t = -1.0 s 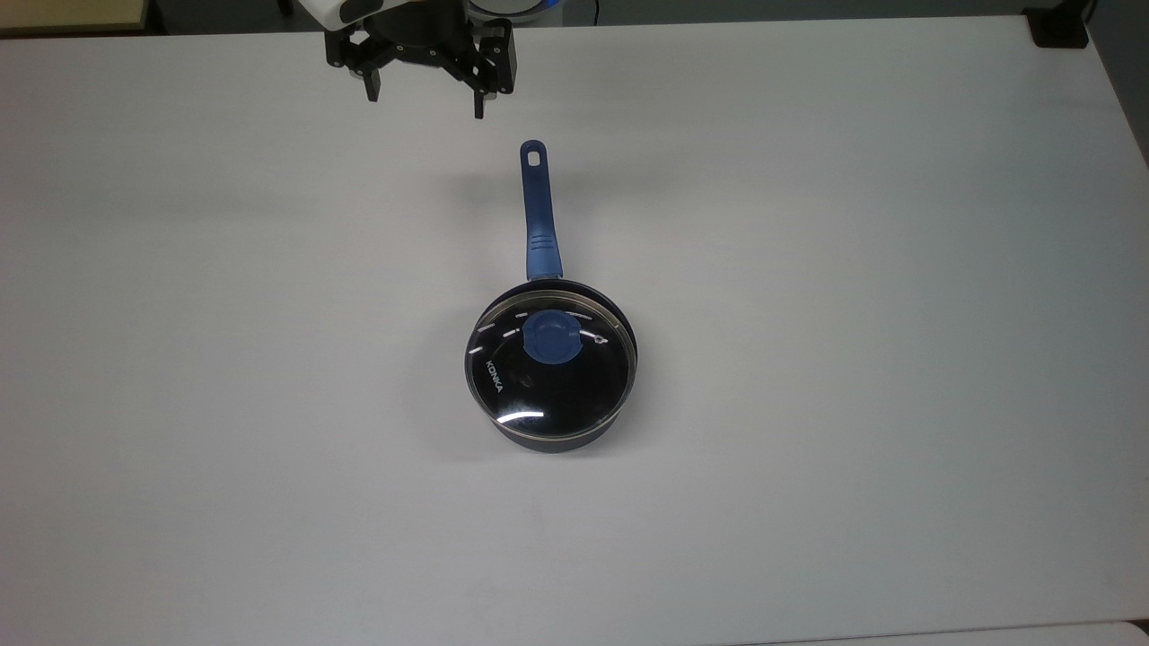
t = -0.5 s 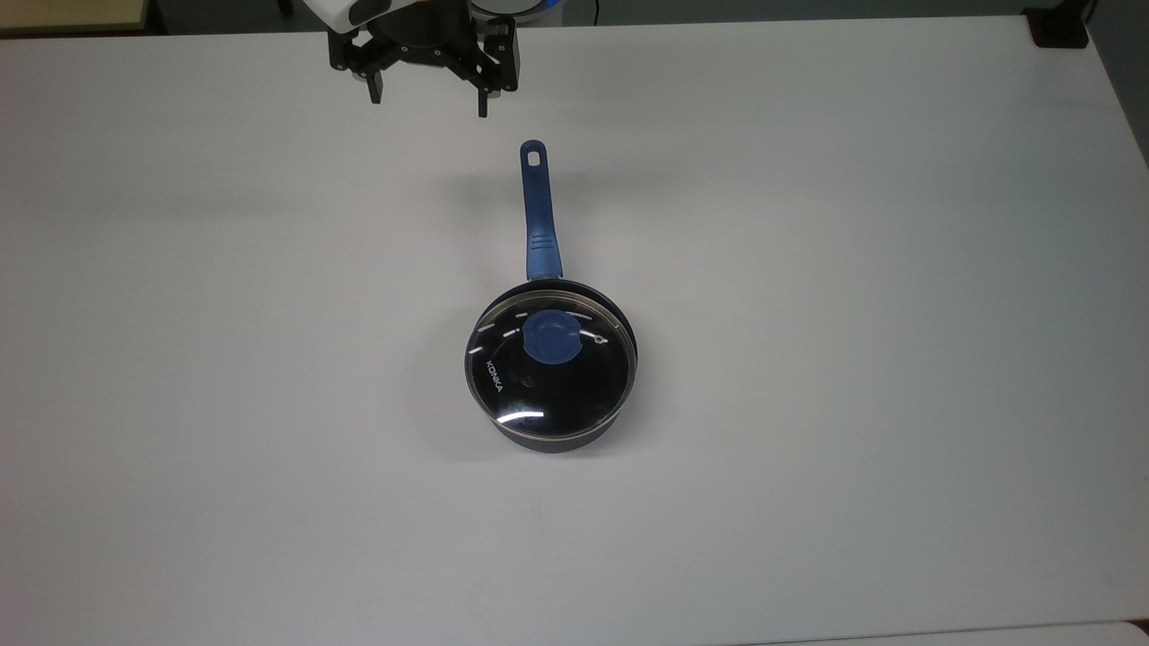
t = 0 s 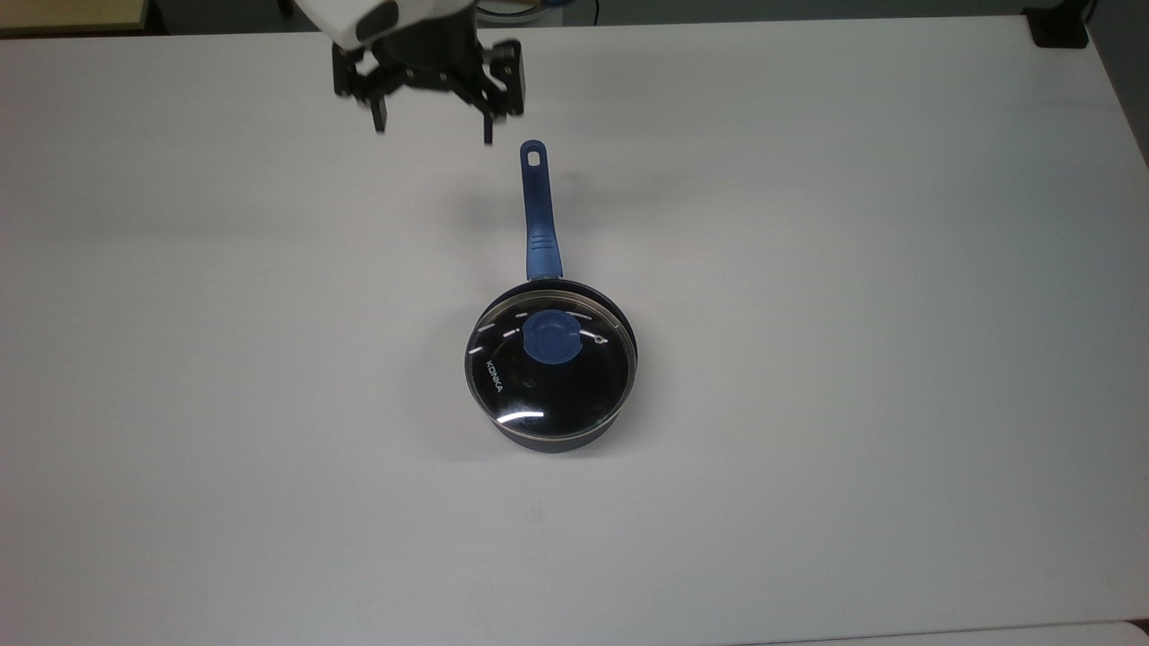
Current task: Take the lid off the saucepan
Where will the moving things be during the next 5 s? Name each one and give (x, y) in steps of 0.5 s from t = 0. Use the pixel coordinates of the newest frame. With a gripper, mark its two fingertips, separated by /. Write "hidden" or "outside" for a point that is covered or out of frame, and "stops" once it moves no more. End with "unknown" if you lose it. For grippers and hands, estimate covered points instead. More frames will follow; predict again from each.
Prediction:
glass lid with blue knob: (549, 362) (549, 362) (549, 362) (549, 362) (549, 362) (549, 362) (549, 362) (547, 361) (514, 334) (409, 240) (453, 251)
gripper: (385, 124)/(482, 135) (441, 228)/(537, 232) (496, 313)/(587, 313) (518, 334)/(603, 333) (516, 336)/(598, 335) (509, 337)/(592, 337) (511, 339)/(590, 338) (517, 341)/(585, 340) (489, 320)/(547, 319) (372, 222)/(426, 219) (437, 234)/(485, 230)

